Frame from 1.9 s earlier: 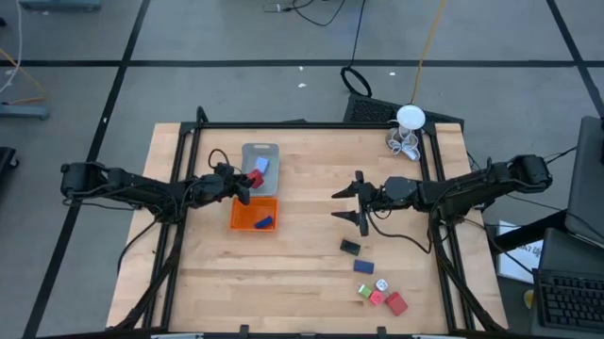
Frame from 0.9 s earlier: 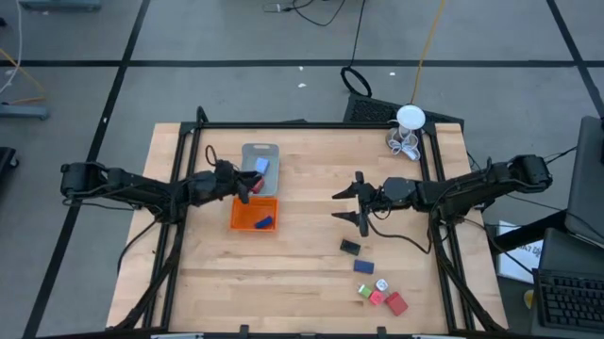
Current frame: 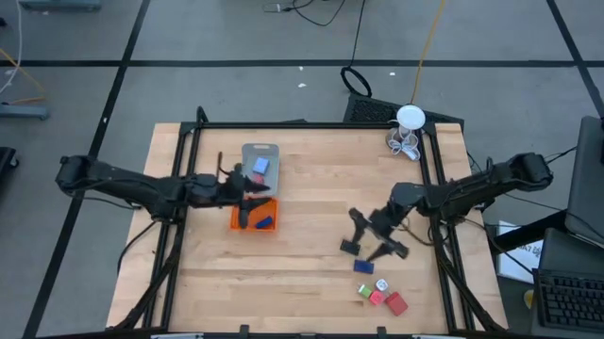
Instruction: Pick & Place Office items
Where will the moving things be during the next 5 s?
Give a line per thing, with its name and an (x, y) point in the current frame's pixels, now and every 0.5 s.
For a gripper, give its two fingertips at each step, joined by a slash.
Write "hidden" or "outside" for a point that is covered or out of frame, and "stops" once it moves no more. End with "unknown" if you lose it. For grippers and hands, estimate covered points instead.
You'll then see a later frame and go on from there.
wide red block: (396, 303) (396, 303) (396, 303) (396, 302) (395, 300) (395, 291) (394, 278) (391, 268) (389, 265) (387, 261) (386, 260)
robot's left gripper: (271, 188)/(273, 198) (248, 185)/(251, 194) stops
robot's right gripper: (362, 262)/(348, 249) (403, 278)/(384, 268) (416, 307)/(398, 292) (397, 312)/(393, 295) (399, 308)/(402, 294) (393, 291)/(398, 276) (397, 260)/(401, 249) (387, 261)/(389, 249) (390, 267)/(395, 250) (387, 271)/(395, 256) (392, 271)/(394, 254)

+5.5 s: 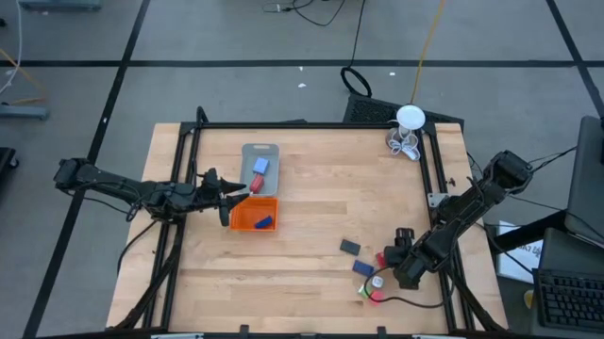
wide red block: (385, 259) (383, 258) (381, 256) (381, 257) (381, 258) (381, 258) (381, 259) (381, 259) (381, 259) (377, 254) (373, 247)
robot's right gripper: (396, 261)/(396, 244) (394, 253)/(393, 237) (388, 254)/(385, 235) (384, 264)/(380, 244) (390, 272)/(384, 253) (389, 272)/(384, 253) (387, 269)/(383, 253) (386, 272)/(384, 256) (383, 269)/(383, 253) (383, 266)/(383, 253) (386, 264)/(386, 252)

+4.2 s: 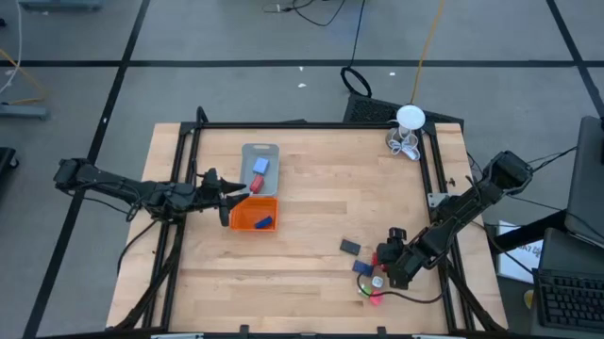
wide red block: (380, 259) (376, 251) (371, 244) (366, 236) (355, 231) (347, 226) (340, 220) stops
robot's left gripper: (246, 186)/(249, 194) (246, 186)/(249, 194) (247, 186)/(249, 194) (247, 186)/(249, 194) (245, 176)/(248, 184) (254, 183)/(256, 191) (284, 188)/(286, 199) (331, 199)/(333, 222) (339, 213)/(339, 235) (340, 211)/(340, 233) (349, 208)/(350, 230)
robot's right gripper: (382, 268)/(383, 253) (384, 264)/(384, 252) (384, 262)/(384, 249) (367, 245)/(368, 231) (346, 237)/(345, 222) (342, 226)/(340, 212) stops

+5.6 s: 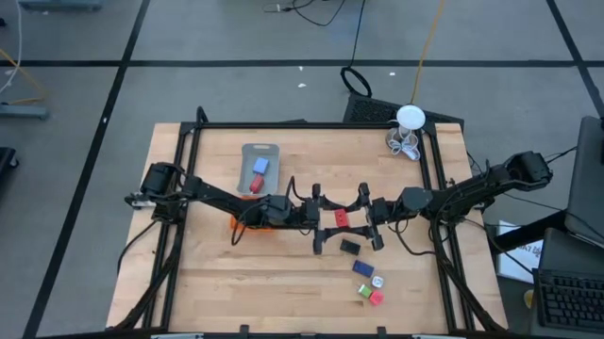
wide red block: (342, 218) (342, 218) (342, 217) (342, 217) (342, 217) (337, 211) (329, 205) (317, 200) (292, 183) (263, 172) (257, 163)
robot's left gripper: (349, 209)/(350, 227) (349, 208)/(350, 227) (349, 209)/(350, 226) (349, 209)/(350, 226) (348, 208)/(350, 224) (347, 202)/(349, 219) (336, 199)/(338, 216) (330, 195)/(333, 211) (295, 173)/(301, 187) (265, 165)/(274, 174) (258, 157)/(268, 161)
robot's right gripper: (341, 229)/(337, 214) (341, 229)/(337, 214) (341, 229)/(337, 214) (341, 229)/(337, 214) (341, 229)/(337, 214) (342, 233)/(337, 213) (347, 226)/(344, 206) stops

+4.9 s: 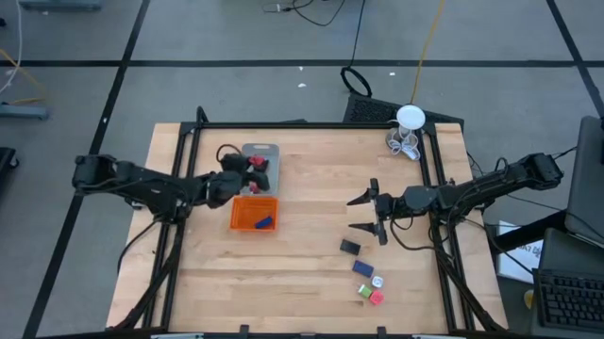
wide red block: (257, 162) (259, 165) (261, 169) (262, 170) (263, 171) (264, 172) (264, 172) (265, 174) stops
robot's left gripper: (258, 156)/(268, 160) (264, 161)/(274, 165) (262, 166)/(273, 168) (263, 167)/(274, 170) (263, 167)/(274, 171) (263, 167)/(274, 171) (263, 167)/(274, 171) (264, 168)/(275, 172) (262, 169)/(276, 172) (264, 167)/(278, 171) (271, 168)/(277, 174)

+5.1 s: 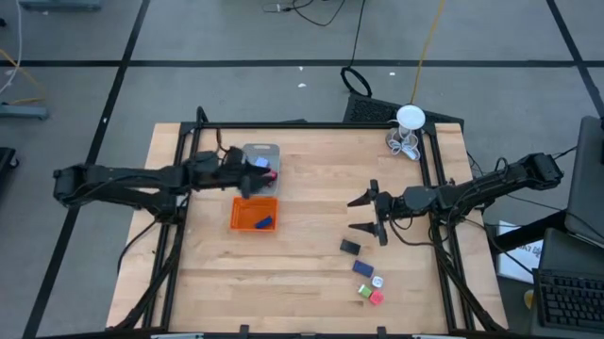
robot's left gripper: (271, 170)/(275, 177) (265, 191)/(261, 209) (257, 201)/(253, 220) (257, 193)/(256, 212) stops
robot's right gripper: (349, 224)/(346, 206) (348, 242)/(344, 225) (350, 253)/(350, 236) (353, 256)/(355, 239) (353, 255)/(354, 238) (350, 248)/(352, 235) (351, 247)/(352, 237) (348, 249)/(348, 239) (346, 248)/(347, 238) (346, 247)/(346, 238) (344, 240)/(343, 230)

